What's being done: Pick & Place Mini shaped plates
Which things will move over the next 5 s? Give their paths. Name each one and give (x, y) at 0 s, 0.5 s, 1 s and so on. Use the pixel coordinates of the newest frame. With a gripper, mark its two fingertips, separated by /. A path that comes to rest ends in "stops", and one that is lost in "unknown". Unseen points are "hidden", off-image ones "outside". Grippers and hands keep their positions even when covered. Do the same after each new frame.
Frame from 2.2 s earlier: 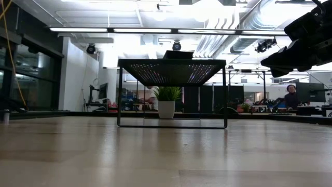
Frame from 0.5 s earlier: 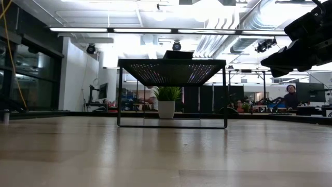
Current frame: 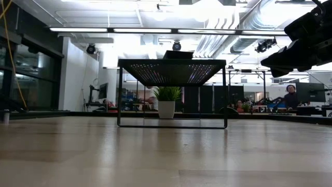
small black square plate: hidden (13, 62) (92, 59) (151, 21) (169, 22) (176, 28) (174, 43) (175, 46) (176, 47) (173, 47) (169, 48)
stack of black square plates: (178, 56) (178, 56) (178, 56) (178, 56) (178, 56) (178, 56) (178, 56) (174, 56) (172, 56) (170, 56) (167, 56)
robot's left gripper: outside outside (103, 55)/(103, 55) (150, 23)/(150, 23) (165, 28)/(165, 28) (170, 32)/(170, 32) (168, 46)/(168, 46) (169, 48)/(169, 48) (170, 48)/(170, 48) (167, 49)/(167, 49) (166, 49)/(165, 48)

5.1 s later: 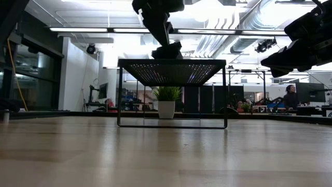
robot's left gripper: (166, 49)/(165, 48) (167, 50)/(165, 48) (172, 35)/(172, 35) (179, 35)/(179, 35) (186, 39)/(186, 39) (180, 48)/(180, 48) (177, 56)/(177, 56) (180, 54)/(180, 54) (176, 47)/(176, 47) (161, 44)/(157, 44) (167, 43)/(158, 42)

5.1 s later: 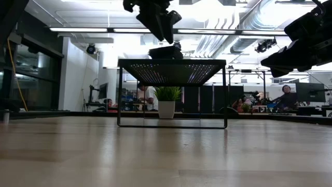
small black square plate: (164, 51) (164, 51) (164, 51) (164, 51) (164, 51) (160, 51) (160, 52) (160, 52) (158, 48) (156, 44) (155, 43)
robot's left gripper: (169, 43)/(160, 41) (170, 44)/(162, 41) (172, 53)/(165, 50) (171, 53)/(165, 50) (170, 53)/(167, 52) (168, 54)/(168, 53) (169, 54)/(168, 54) (168, 48)/(168, 48) (163, 38)/(163, 38) (159, 36)/(159, 36) (158, 36)/(158, 36)

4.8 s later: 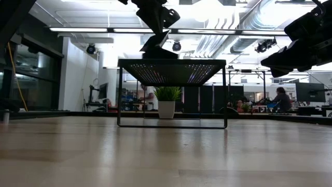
small black square plate: (155, 42) (154, 43) (153, 45) (153, 46) (157, 51) (159, 54) stops
robot's left gripper: (157, 36)/(157, 36) (158, 36)/(158, 36) (157, 36)/(157, 36) (157, 42)/(157, 42) (160, 44)/(156, 43) (159, 45)/(154, 44) (170, 9)/(165, 9) (137, 35)/(131, 37) (103, 53)/(97, 56) (86, 41)/(80, 45) (86, 41)/(82, 44)

